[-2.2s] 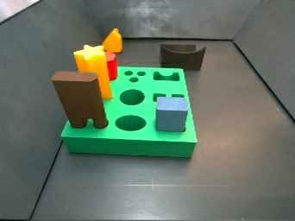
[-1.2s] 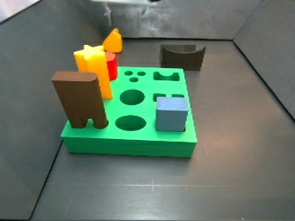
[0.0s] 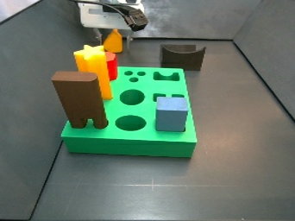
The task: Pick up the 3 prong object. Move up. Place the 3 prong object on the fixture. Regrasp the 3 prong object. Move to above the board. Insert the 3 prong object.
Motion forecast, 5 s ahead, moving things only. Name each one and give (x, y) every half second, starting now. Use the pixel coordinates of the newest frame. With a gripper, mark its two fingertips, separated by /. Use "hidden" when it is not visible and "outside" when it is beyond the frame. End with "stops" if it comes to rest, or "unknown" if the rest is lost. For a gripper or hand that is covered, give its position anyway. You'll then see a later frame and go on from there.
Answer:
orange three-prong object: (114, 41) (116, 42) (115, 42) (114, 40) (113, 29) (112, 14) (113, 6) (115, 0) (130, 0) (144, 0) (159, 0)
gripper: (127, 48)/(105, 47) (121, 49)/(111, 48) (121, 48)/(111, 48) (120, 48)/(109, 47) (119, 35)/(108, 35) (119, 22)/(107, 22) (117, 4)/(105, 3) outside outside (151, 2)/(137, 2) (165, 5)/(151, 5)

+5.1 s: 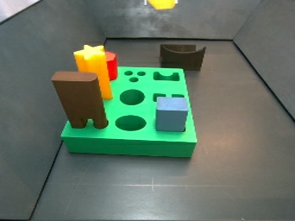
orange three-prong object: (162, 0) (176, 1) (187, 4) (186, 22) (185, 41) stops
gripper: (169, 5)/(154, 6) (185, 6)/(170, 7) (197, 6)/(182, 7) (192, 33)/(179, 33) (190, 50)/(178, 50) (191, 50)/(179, 49) (202, 40)/(173, 39) (207, 15)/(176, 15) (213, 1)/outside (211, 2)/outside (209, 2)/outside

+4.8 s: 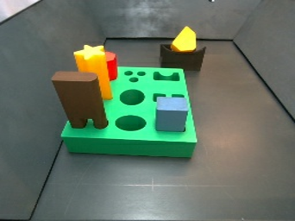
orange three-prong object: (183, 41) (183, 41) (183, 41) (183, 41) (183, 41) (183, 41) (183, 41) (183, 41) (182, 41) (182, 28) (183, 12)
gripper: (210, 2)/outside (208, 0)/outside outside outside outside (200, 11)/(170, 11) (197, 32)/(169, 33) (195, 48)/(168, 49) (195, 49)/(168, 50) (188, 39)/(176, 39) (189, 17)/(176, 16)

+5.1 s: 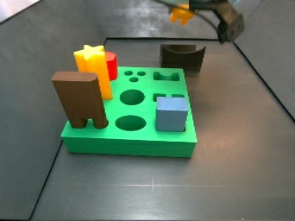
orange three-prong object: (183, 9) hidden hidden hidden hidden (149, 0) (145, 3) (140, 9) (133, 16) (132, 23) (137, 32)
gripper: (189, 13)/(176, 12) outside outside outside outside outside outside (152, 3)/outside (141, 17)/(123, 12) (142, 20)/(126, 16) (149, 28)/(136, 23)

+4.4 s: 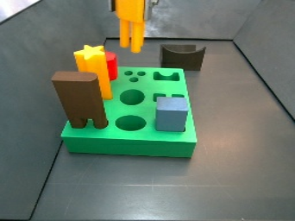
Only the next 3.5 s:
orange three-prong object: (131, 21) (136, 30) (140, 39) (135, 48) (134, 51) (135, 53) (133, 54) (125, 56)
green board with holes: (131, 111) (131, 111) (131, 111) (131, 111) (131, 111) (131, 111) (128, 111) (121, 111)
brown two-legged block: (81, 98) (81, 98) (81, 98) (81, 98) (81, 98) (81, 98) (77, 98) (70, 98)
yellow star peg: (94, 72) (94, 72) (94, 72) (94, 72) (94, 72) (94, 72) (91, 72) (84, 72)
red hexagonal peg: (109, 66) (109, 66) (109, 66) (109, 66) (109, 66) (109, 66) (106, 66) (100, 66)
gripper: (141, 18)/(124, 14) (148, 27)/(134, 22) (143, 40)/(131, 35) (138, 50)/(127, 44) (136, 52)/(126, 46) (138, 53)/(129, 47) (135, 56)/(126, 49) (127, 60)/(118, 54)

